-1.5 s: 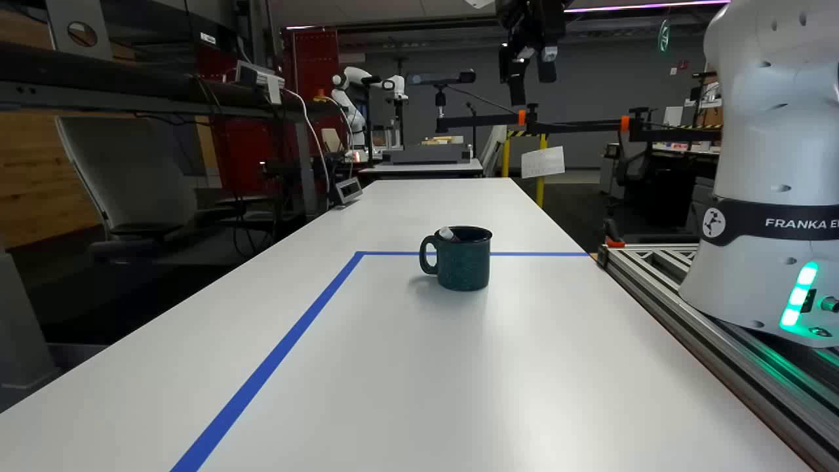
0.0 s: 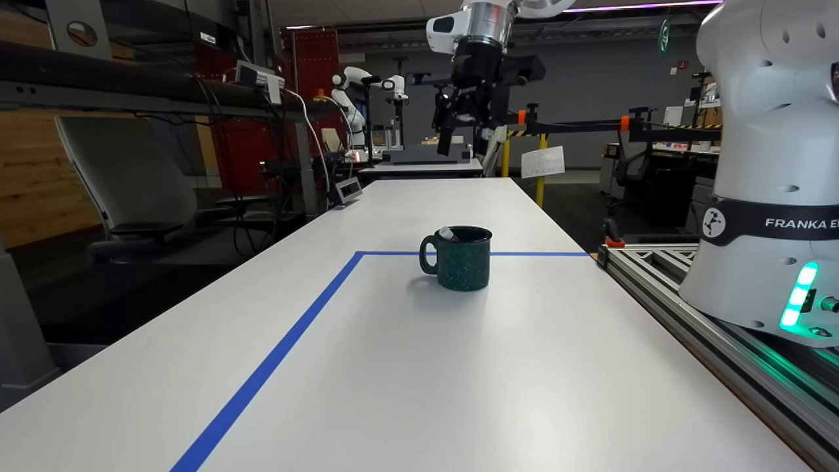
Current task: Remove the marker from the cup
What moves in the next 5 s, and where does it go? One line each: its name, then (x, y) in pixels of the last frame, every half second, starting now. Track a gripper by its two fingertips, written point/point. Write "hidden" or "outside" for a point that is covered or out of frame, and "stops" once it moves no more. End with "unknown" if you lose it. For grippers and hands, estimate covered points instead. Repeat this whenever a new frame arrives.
white marker with red cap: (460, 252) (460, 252) (460, 252) (460, 252) (459, 252) (459, 252) (455, 252) (455, 252) (453, 251) (451, 246) (448, 240)
gripper: (443, 156)/(478, 157) (434, 184)/(472, 188) (431, 195)/(467, 202) (433, 205)/(467, 213) (436, 216)/(470, 225) (441, 227)/(455, 232) (444, 232)/(453, 236) (445, 238)/(456, 242) (440, 240)/(456, 246) (442, 244)/(450, 247) (439, 241)/(447, 243)

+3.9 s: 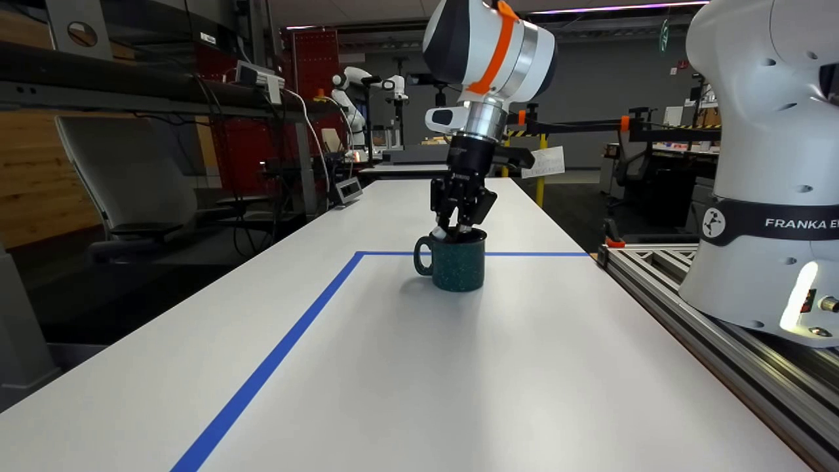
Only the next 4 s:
white marker with red cap: (454, 252) (451, 246) (448, 241) (444, 233) (425, 187) (408, 171) (413, 224) (422, 263) (414, 275)
gripper: (440, 240)/(456, 246) (442, 244)/(450, 247) (440, 242)/(447, 244) (432, 224)/(440, 227) (424, 179)/(434, 181) (396, 158)/(409, 161) (407, 218)/(421, 221) (420, 265)/(433, 266) (412, 277)/(425, 277)

